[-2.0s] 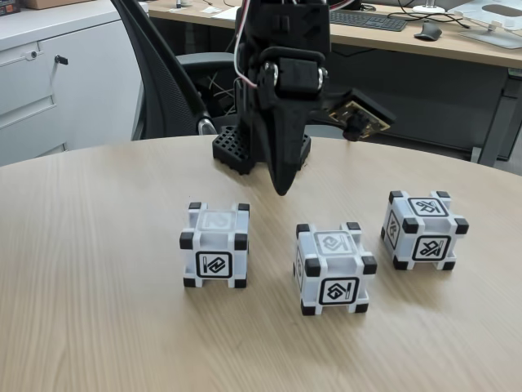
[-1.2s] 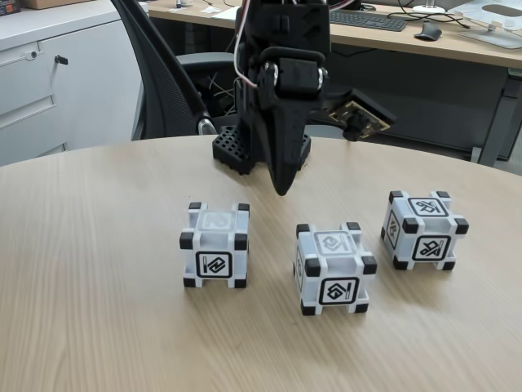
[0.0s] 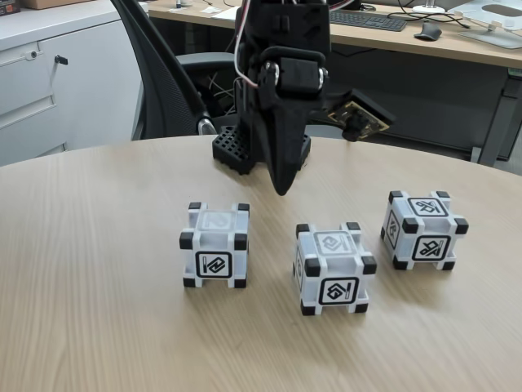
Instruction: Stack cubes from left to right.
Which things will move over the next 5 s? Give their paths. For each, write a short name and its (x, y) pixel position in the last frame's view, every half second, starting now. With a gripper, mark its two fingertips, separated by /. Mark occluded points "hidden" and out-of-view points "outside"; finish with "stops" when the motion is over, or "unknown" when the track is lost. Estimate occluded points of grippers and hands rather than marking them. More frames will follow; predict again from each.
gripper: (286, 201)/(286, 201) (286, 196)/(286, 196) (300, 151)/(300, 151) (278, 198)/(278, 198) (278, 182)/(278, 182) (344, 175)/(345, 176) (371, 163)/(420, 213) (375, 199)/(421, 270) (380, 212)/(427, 282) (402, 198)/(467, 258) (390, 207)/(440, 272)

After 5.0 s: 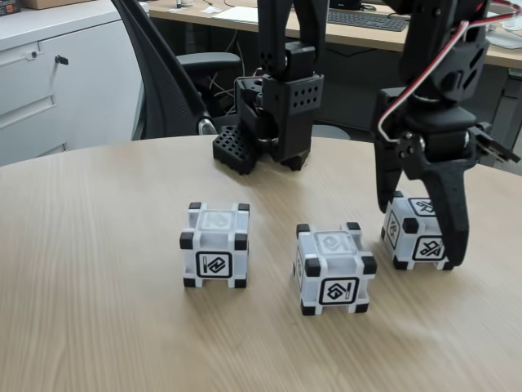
white cube with crossed symbol: (423, 230) (424, 228) (429, 218) (442, 202) (433, 189) (332, 189) (224, 184) (208, 184) (215, 186) (223, 188) (223, 193)
gripper: (390, 207)/(440, 272) (388, 212)/(430, 265) (393, 218)/(421, 248) (416, 205)/(451, 228) (401, 197)/(437, 211) (316, 197)/(337, 207) (193, 189)/(182, 200) (210, 173)/(201, 194) (210, 172)/(204, 194) (213, 183)/(208, 211) (211, 186)/(209, 221)

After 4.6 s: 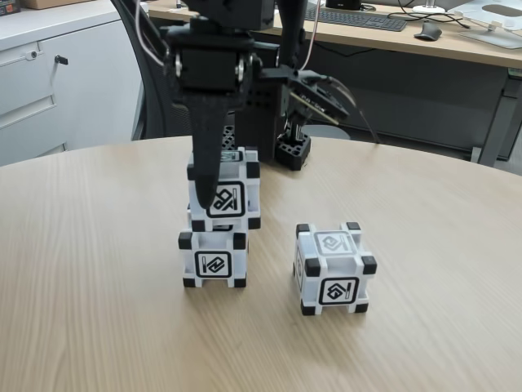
white cube with diamond symbol: (333, 269) (333, 269) (333, 269) (333, 269) (333, 269) (333, 269) (333, 269) (333, 269) (329, 252) (342, 190) (331, 131)
gripper: (212, 184)/(207, 212) (210, 185)/(207, 228) (214, 179)/(208, 241) (239, 183)/(241, 244) (298, 186)/(319, 245) (309, 190)/(328, 247) (312, 221)/(335, 287) (304, 234)/(318, 306) (306, 240)/(311, 278) (324, 202)/(335, 221) (297, 169)/(304, 170)

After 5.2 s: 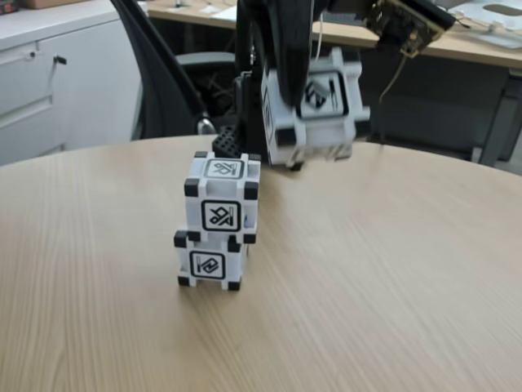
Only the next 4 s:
white cube with diamond symbol: (313, 109) (275, 51) (268, 85) (232, 100) (218, 109) (236, 111) (242, 123) (234, 142) (234, 142)
gripper: (283, 148)/(287, 137) (247, 91)/(251, 51) (245, 110)/(242, 101) (212, 119)/(196, 118) (202, 124)/(184, 127) (228, 128)/(219, 132) (228, 128)/(224, 132) (228, 127)/(226, 132) (227, 126)/(222, 132)

